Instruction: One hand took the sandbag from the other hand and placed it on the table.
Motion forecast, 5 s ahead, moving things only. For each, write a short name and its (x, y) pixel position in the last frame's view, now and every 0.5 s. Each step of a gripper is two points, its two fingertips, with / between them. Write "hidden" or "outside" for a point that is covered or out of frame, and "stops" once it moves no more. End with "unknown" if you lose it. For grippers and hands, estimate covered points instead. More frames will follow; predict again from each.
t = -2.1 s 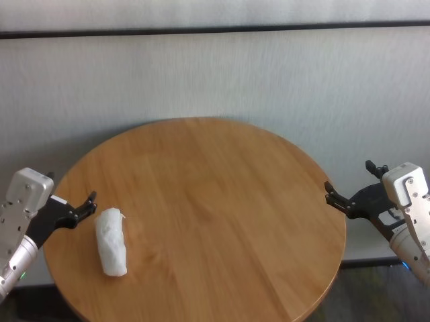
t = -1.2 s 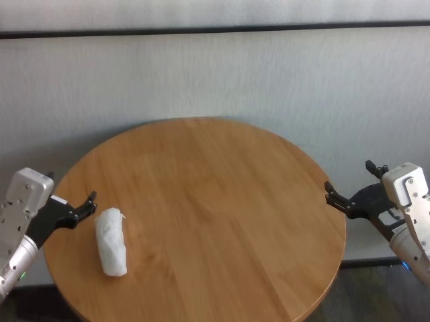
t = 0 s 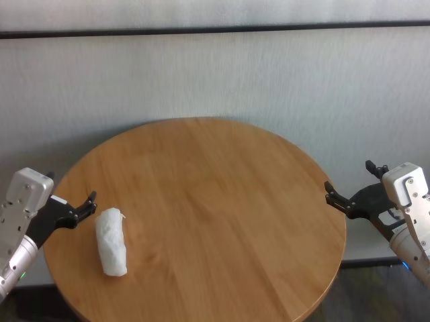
robot's left gripper: (51, 167)/(91, 186) (57, 170)/(96, 190) (61, 185)/(101, 200) (67, 208)/(108, 215) (81, 218)/(120, 223) (83, 232)/(123, 236) (84, 240)/(124, 244) (88, 242)/(127, 247) (89, 244)/(128, 249) stops

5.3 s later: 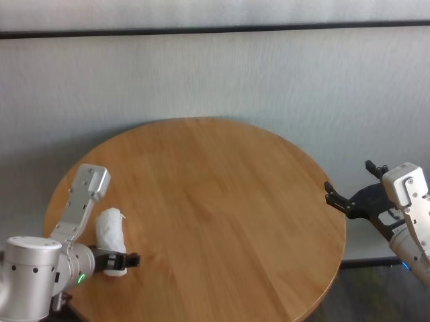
white sandbag: (111, 241) (111, 241) (111, 241) (113, 241) (115, 240) (118, 239) (118, 239) (118, 239) (120, 238) (121, 218) (146, 200)
robot's left gripper: (92, 244)/(131, 251) (92, 245)/(130, 252) (94, 245)/(127, 251) (98, 246)/(122, 250) (101, 246)/(120, 250) (102, 247)/(119, 249) (103, 247)/(118, 249) (103, 247)/(118, 249) (104, 244)/(119, 247) (110, 226)/(125, 229) (134, 200)/(149, 204)

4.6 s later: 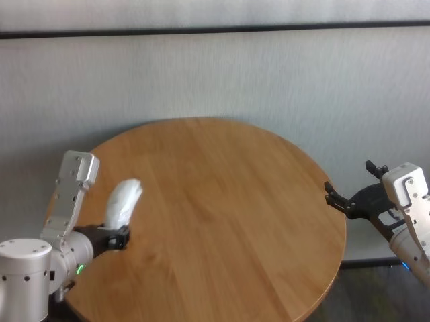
white sandbag: (122, 213) (152, 196) (182, 180) (205, 170) (223, 165) (227, 169) stops
robot's left gripper: (113, 221)/(128, 223) (140, 196)/(155, 201) (168, 184)/(182, 190) (192, 175)/(205, 183) (206, 170)/(219, 179) (211, 173)/(224, 182) stops

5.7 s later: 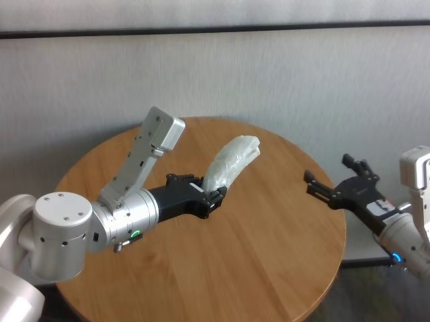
robot's right gripper: (304, 174)/(339, 160) (295, 176)/(325, 169) (291, 172)/(316, 173) (286, 165)/(305, 170) (275, 165)/(292, 172) (262, 161)/(278, 170) (251, 158)/(266, 167) (240, 155)/(255, 165) (233, 152)/(247, 163) (229, 149)/(243, 161) (224, 147)/(238, 159)

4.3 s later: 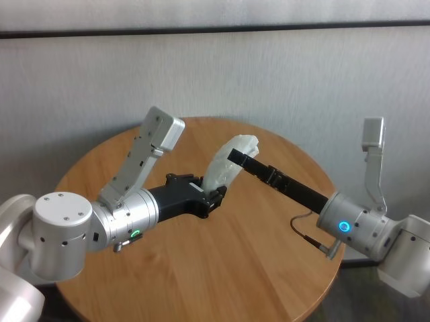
robot's right gripper: (231, 150)/(244, 162) (226, 147)/(240, 160) (220, 146)/(235, 159) (219, 145)/(234, 157) (220, 146)/(232, 156) (222, 148)/(231, 155) (222, 148)/(230, 154) (222, 148)/(230, 154) (222, 147)/(230, 154) (221, 147)/(228, 153) (218, 151)/(226, 157)

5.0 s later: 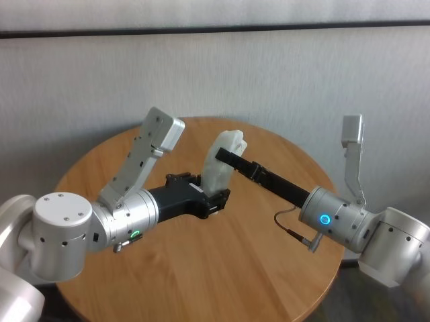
white sandbag: (220, 170) (224, 172) (231, 170) (238, 169) (245, 169) (255, 173) (268, 176) (281, 178) (294, 180) (303, 183) (305, 185)
robot's left gripper: (208, 171)/(228, 185) (204, 169)/(233, 189) (201, 167)/(233, 189) (192, 164)/(226, 185) (175, 160)/(210, 179) (158, 158)/(195, 175) (146, 156)/(185, 172) (142, 155)/(181, 171) (141, 155)/(179, 170) (138, 156)/(177, 170) (136, 156)/(175, 170)
robot's right gripper: (218, 151)/(226, 157) (221, 152)/(229, 158) (225, 150)/(233, 157) (232, 149)/(240, 155) (242, 149)/(251, 155) (252, 154)/(261, 159) (268, 158)/(278, 163) (285, 160)/(296, 164) (292, 163)/(304, 167) (296, 166)/(309, 170) (299, 168)/(312, 172)

